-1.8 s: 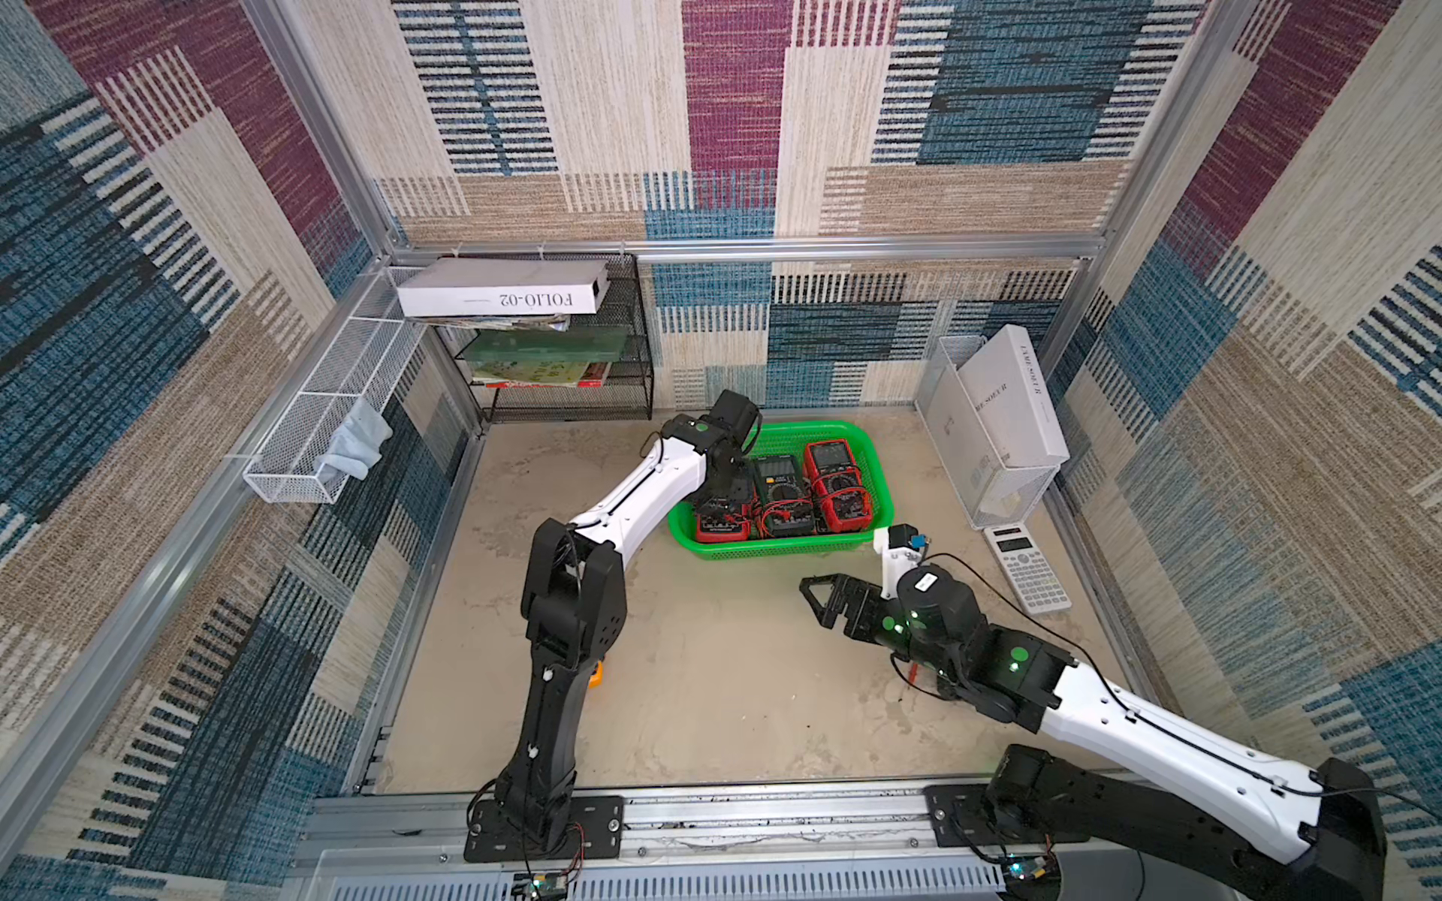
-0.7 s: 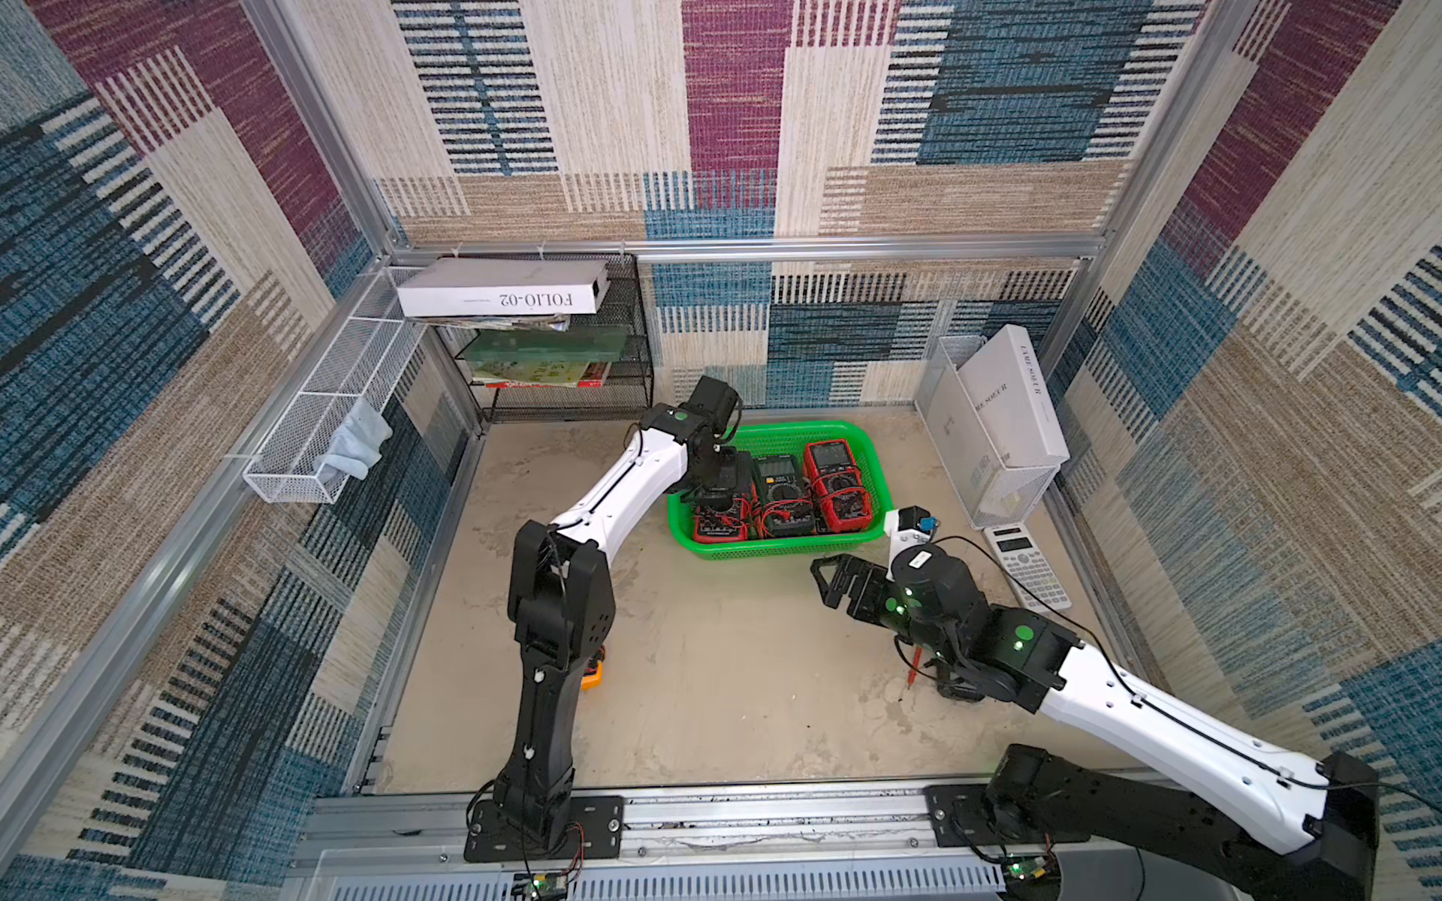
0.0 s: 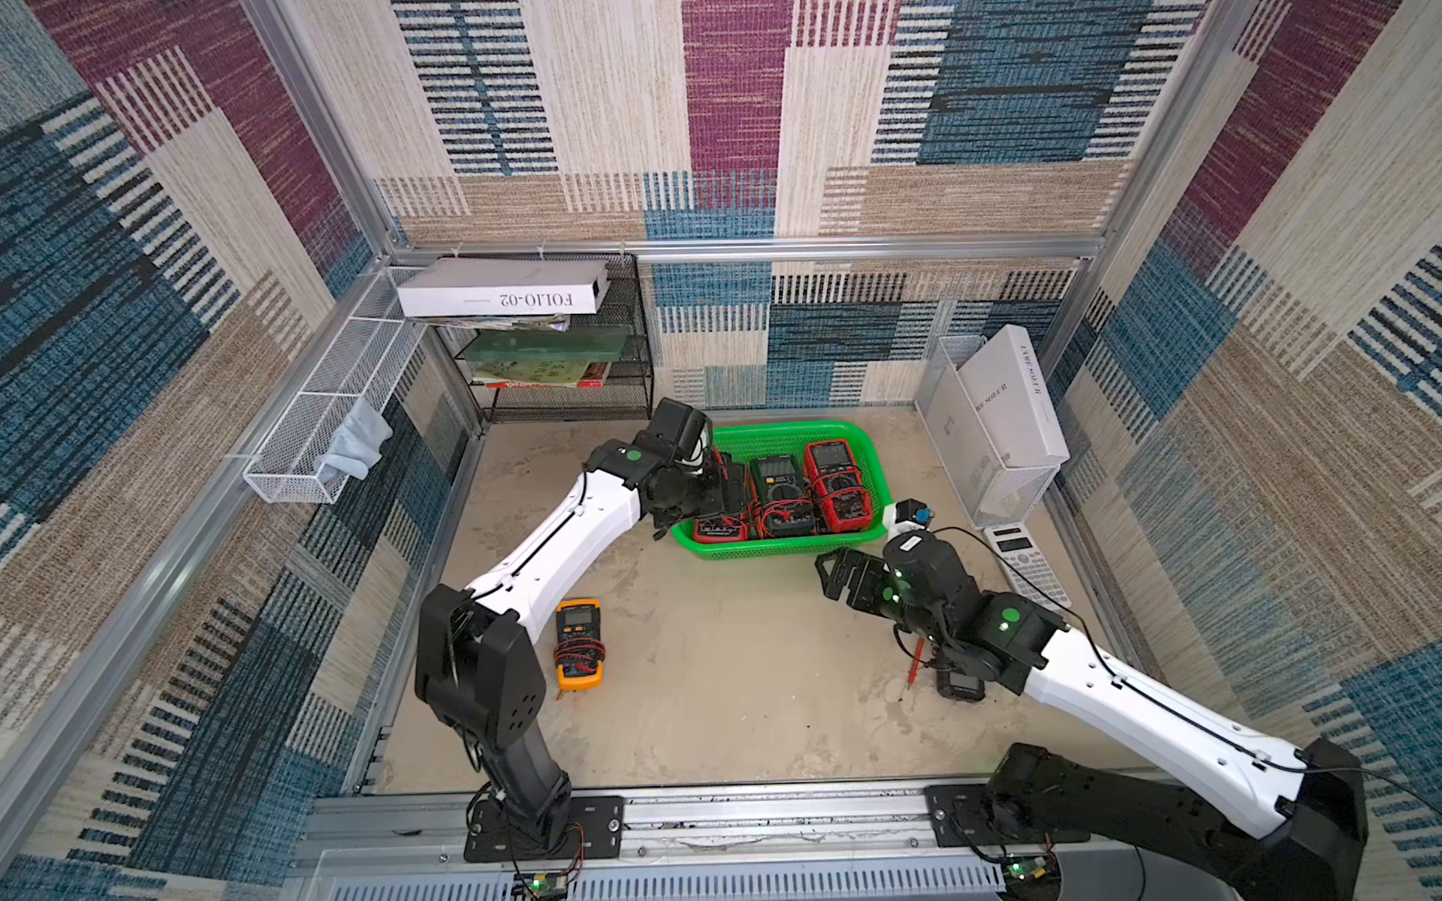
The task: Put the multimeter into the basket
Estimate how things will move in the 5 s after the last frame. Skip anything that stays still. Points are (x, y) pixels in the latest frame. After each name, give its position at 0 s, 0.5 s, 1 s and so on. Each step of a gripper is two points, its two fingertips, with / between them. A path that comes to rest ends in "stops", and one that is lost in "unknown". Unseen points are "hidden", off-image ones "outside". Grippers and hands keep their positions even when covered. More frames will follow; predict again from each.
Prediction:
black multimeter with red probes: (958, 660) (958, 660) (958, 660) (958, 660) (958, 660) (957, 660) (948, 655) (945, 654) (944, 653) (937, 639) (916, 602)
robot's left gripper: (692, 512)/(748, 501) (702, 567)/(757, 552) (732, 611)/(788, 600) (754, 621)/(811, 613) (758, 621)/(815, 613) (759, 621)/(816, 613) (759, 622)/(816, 615) (758, 623)/(815, 616) (757, 623)/(814, 616) (741, 617)/(799, 611) (695, 597)/(754, 587)
robot's right gripper: (818, 560)/(871, 576) (848, 565)/(900, 586) (887, 571)/(940, 598) (950, 579)/(999, 620) (944, 611)/(991, 654) (938, 626)/(983, 668) (925, 627)/(967, 669) (919, 638)/(964, 680) (923, 642)/(961, 676) (919, 635)/(955, 663) (897, 598)/(935, 621)

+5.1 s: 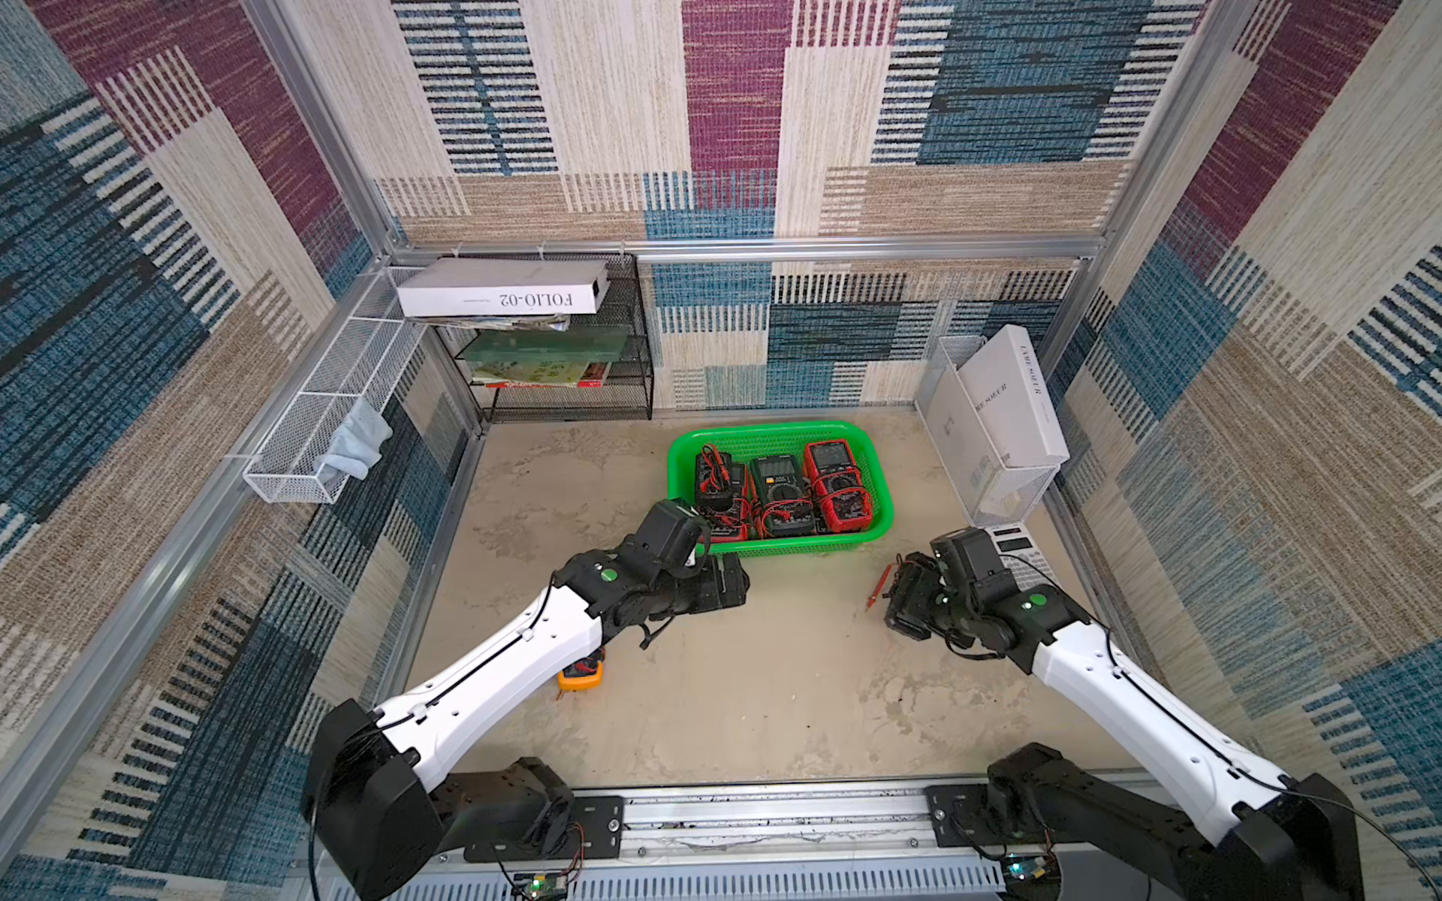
black multimeter with red probes: (912, 597) (874, 552) (841, 514) (811, 487) (791, 483) (778, 484) stops
robot's left gripper: (689, 594)/(747, 583) (657, 581)/(714, 563) (654, 580)/(709, 560) (657, 576)/(711, 556) (656, 576)/(709, 554) (651, 576)/(704, 554) (643, 580)/(696, 557) (622, 582)/(677, 558) (586, 604)/(644, 576) (553, 628)/(613, 597) (537, 647)/(595, 613)
robot's right gripper: (892, 591)/(931, 614) (851, 549)/(892, 564) (818, 515)/(860, 524) (788, 491)/(831, 496) (768, 488)/(810, 487) (762, 492)/(802, 490) (748, 491)/(792, 490) (741, 489)/(793, 488) (745, 484)/(799, 484) (752, 490)/(808, 490) (733, 557)/(790, 551)

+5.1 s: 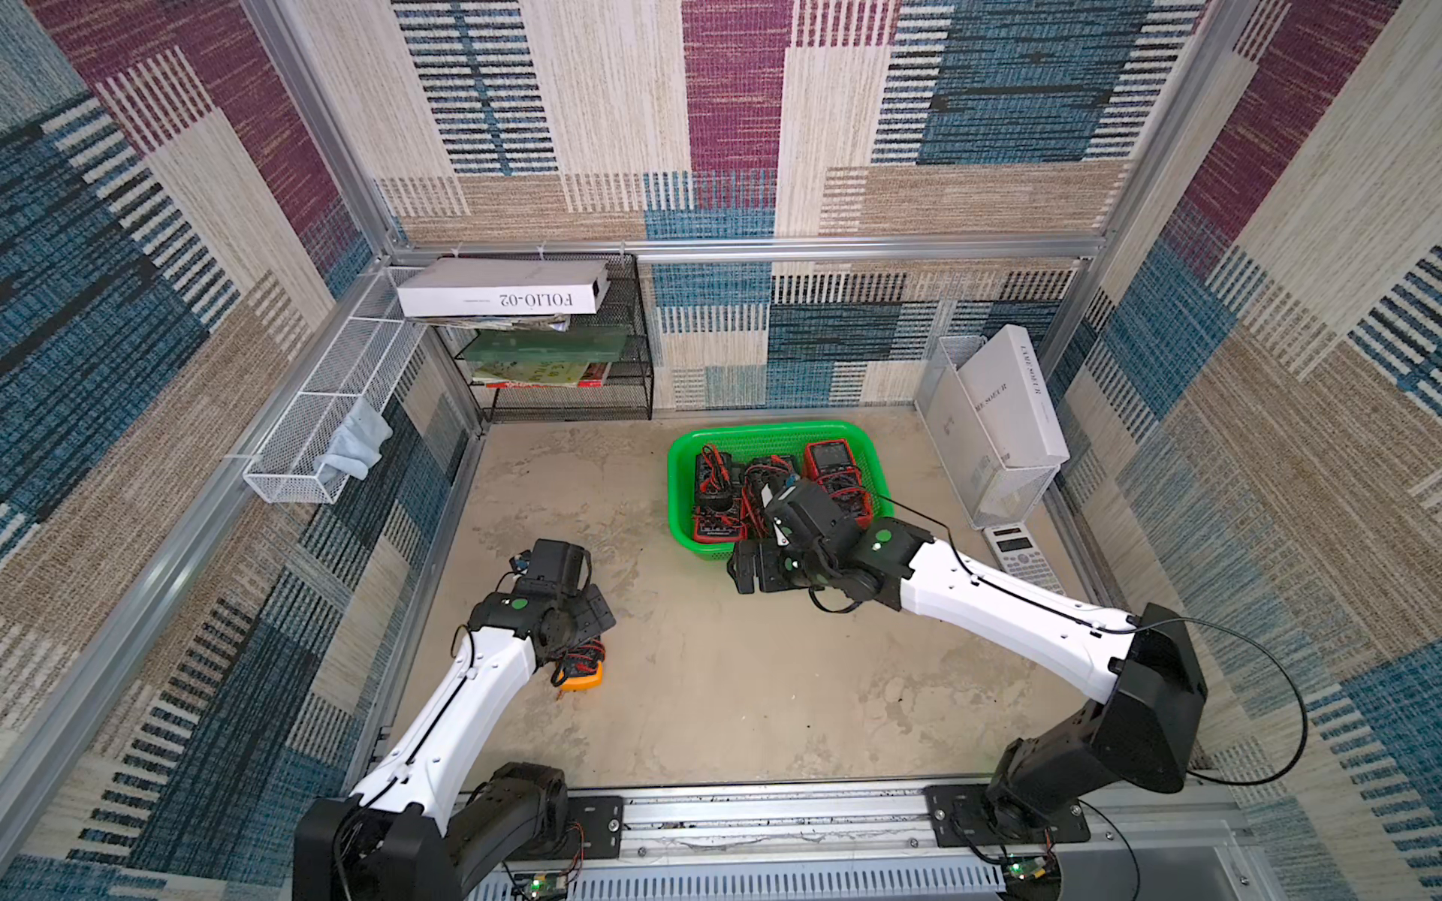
orange multimeter: (579, 644) (579, 644) (579, 644) (580, 643) (584, 637) (599, 577) (679, 505) (778, 449) (829, 448) (831, 468) (834, 473)
robot's left gripper: (538, 649)/(596, 615) (545, 657)/(603, 626) (552, 664)/(608, 634) (556, 661)/(608, 638) (566, 652)/(603, 637) (581, 589)/(620, 570) (643, 507)/(683, 491) (760, 453)/(801, 443) (819, 457)/(858, 446) (815, 483)/(853, 471) (805, 474)/(857, 459)
robot's right gripper: (729, 567)/(787, 561) (718, 581)/(775, 575) (718, 583)/(776, 578) (720, 577)/(778, 572) (720, 568)/(779, 563) (729, 548)/(787, 546) (780, 507)/(834, 516) (847, 488)/(897, 508) (883, 503)/(933, 527) stops

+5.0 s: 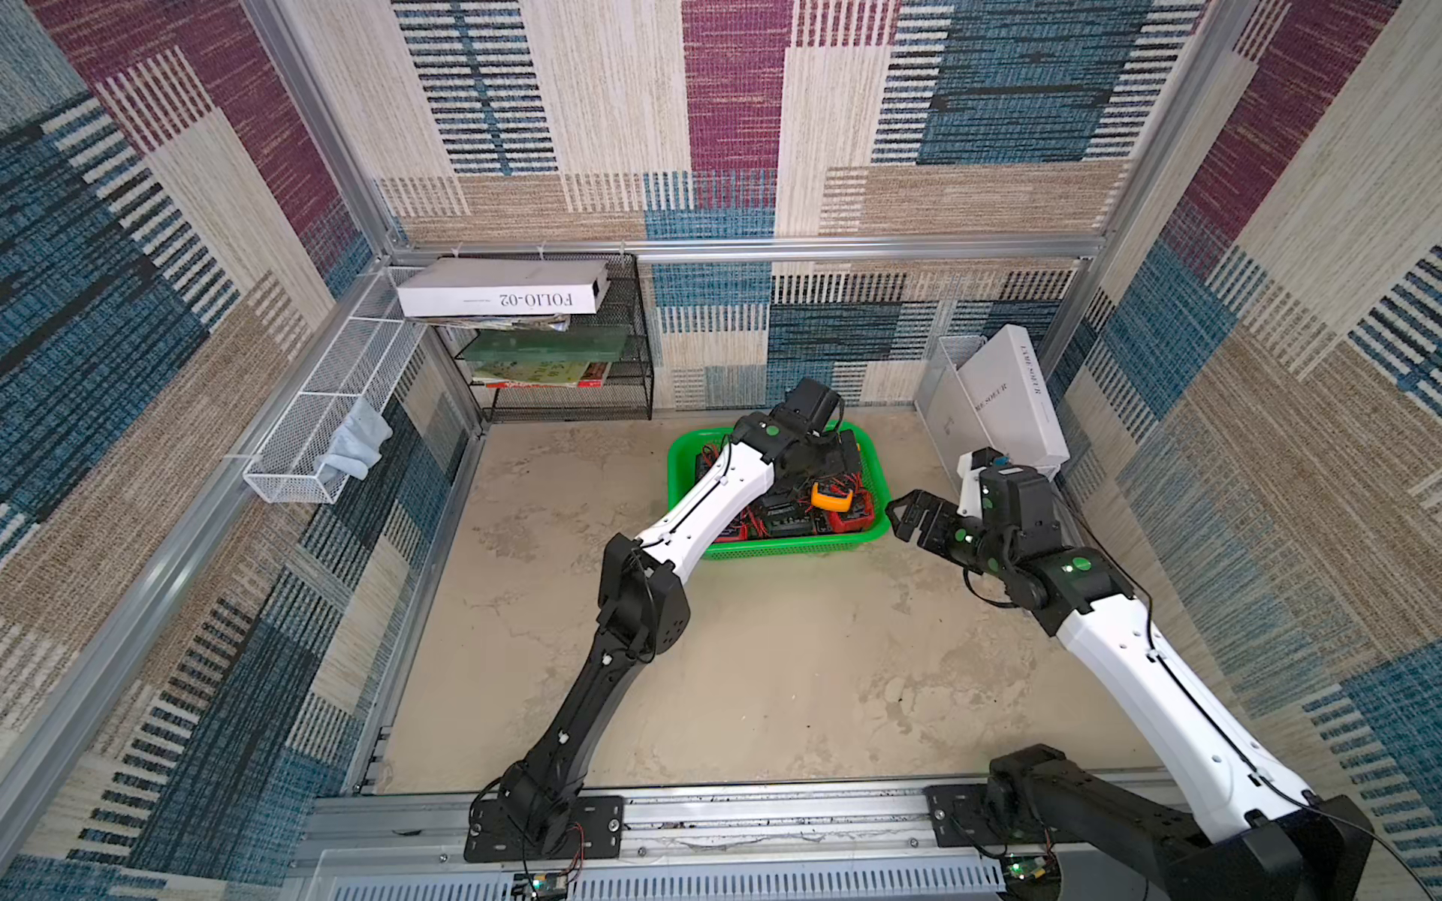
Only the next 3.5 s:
robot's left gripper: (805, 474)/(857, 459) (801, 423)/(861, 413) (701, 446)/(766, 463) (525, 508)/(592, 500) (535, 549)/(596, 546) (535, 553)/(593, 550) (554, 549)/(609, 549) (557, 540)/(611, 541)
robot's right gripper: (888, 507)/(938, 530) (896, 486)/(949, 508) (935, 481)/(995, 496) (964, 488)/(1023, 502) (970, 510)/(1031, 524) (952, 530)/(1010, 540) (937, 533)/(995, 534) (932, 532)/(990, 532)

